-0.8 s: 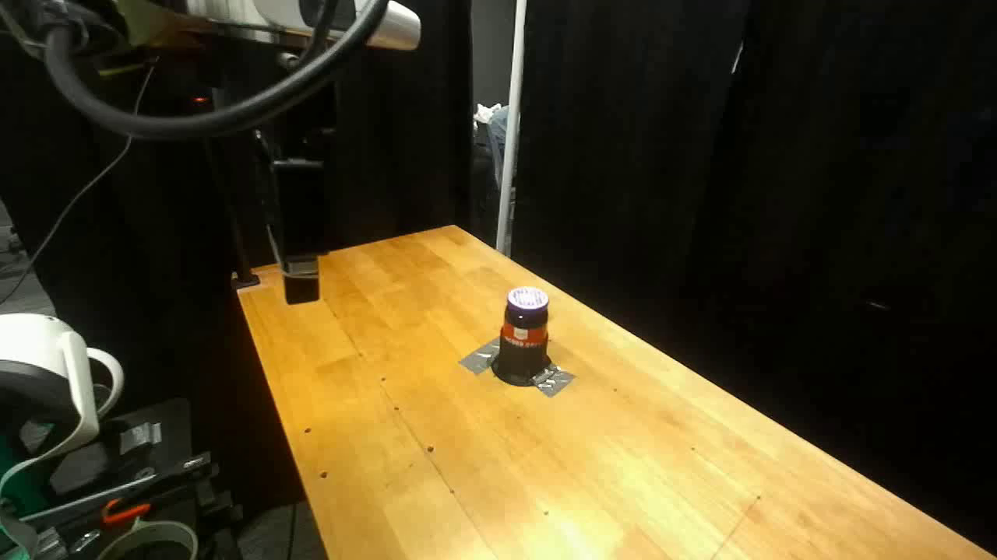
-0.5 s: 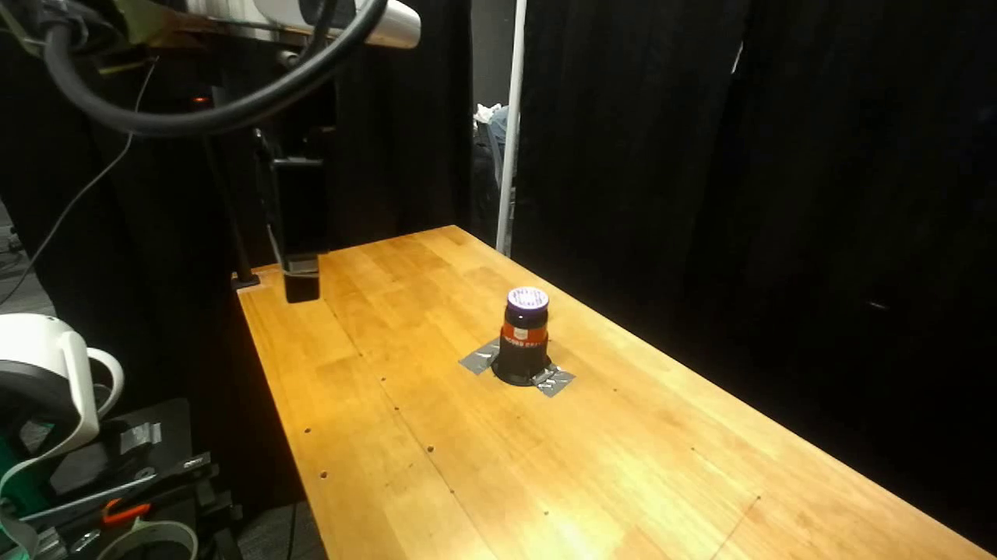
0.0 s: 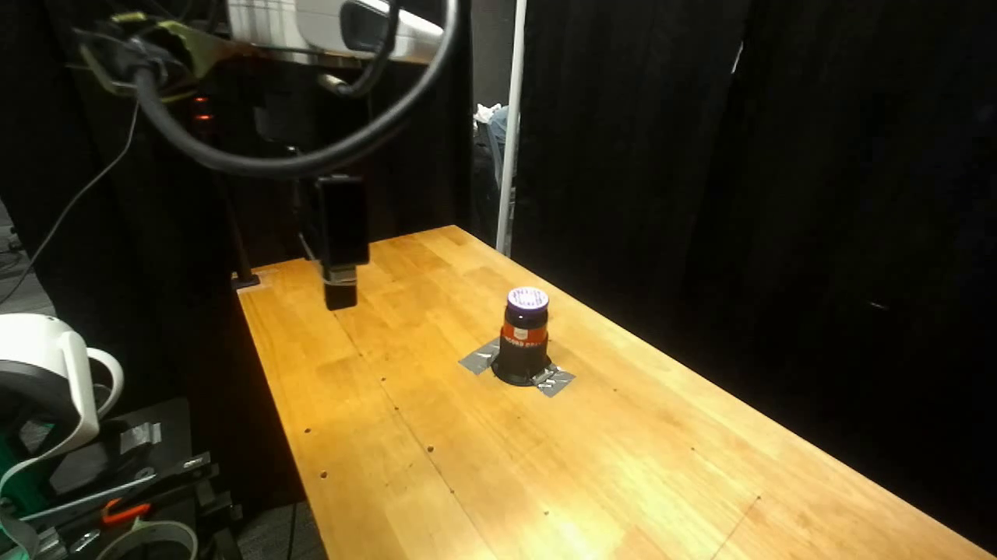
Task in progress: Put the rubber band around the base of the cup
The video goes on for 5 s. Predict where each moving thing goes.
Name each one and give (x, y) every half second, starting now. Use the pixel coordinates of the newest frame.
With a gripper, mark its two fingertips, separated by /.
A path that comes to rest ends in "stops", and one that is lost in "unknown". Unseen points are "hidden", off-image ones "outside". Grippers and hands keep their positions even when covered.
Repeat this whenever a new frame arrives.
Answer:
thin rubber band: (335, 277) (416, 279) (497, 282) (554, 281) (554, 284) (546, 294) (537, 300) (527, 307) (519, 314) (514, 320) (514, 324)
gripper: (340, 306)/(316, 261) (501, 317)/(453, 277) (564, 319)/(515, 287) (571, 308)/(529, 279) (576, 309)/(537, 282) (560, 320)/(522, 295) (543, 324)/(503, 300) (539, 333)/(499, 309) (536, 336)/(496, 312) (523, 343)/(484, 318) (511, 340)/(491, 327)

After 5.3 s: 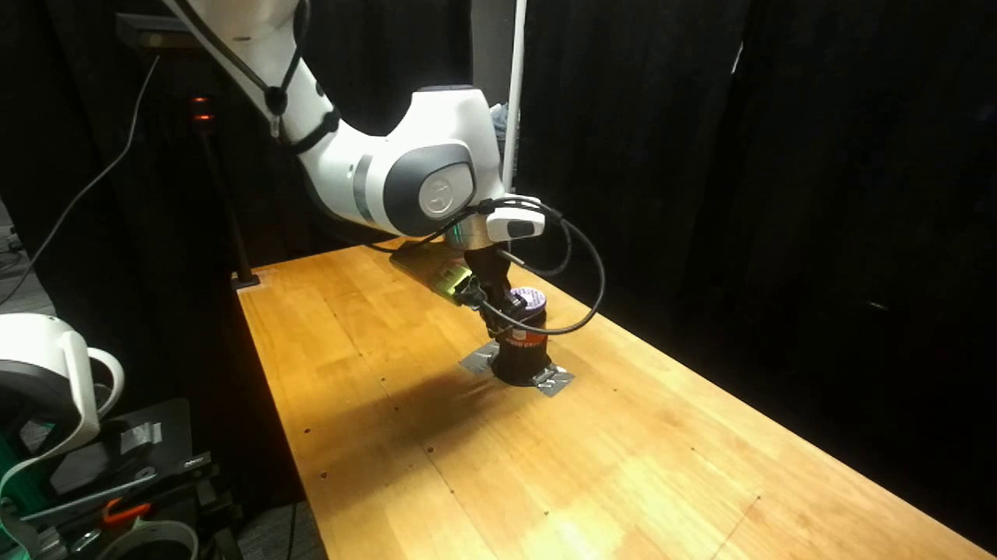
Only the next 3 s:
gripper: (501, 338)/(493, 333) (509, 333)/(501, 328) (508, 317)/(502, 313) (474, 315)/(468, 311) (457, 309)/(452, 304) (457, 332)/(452, 329) (463, 375)/(457, 371)

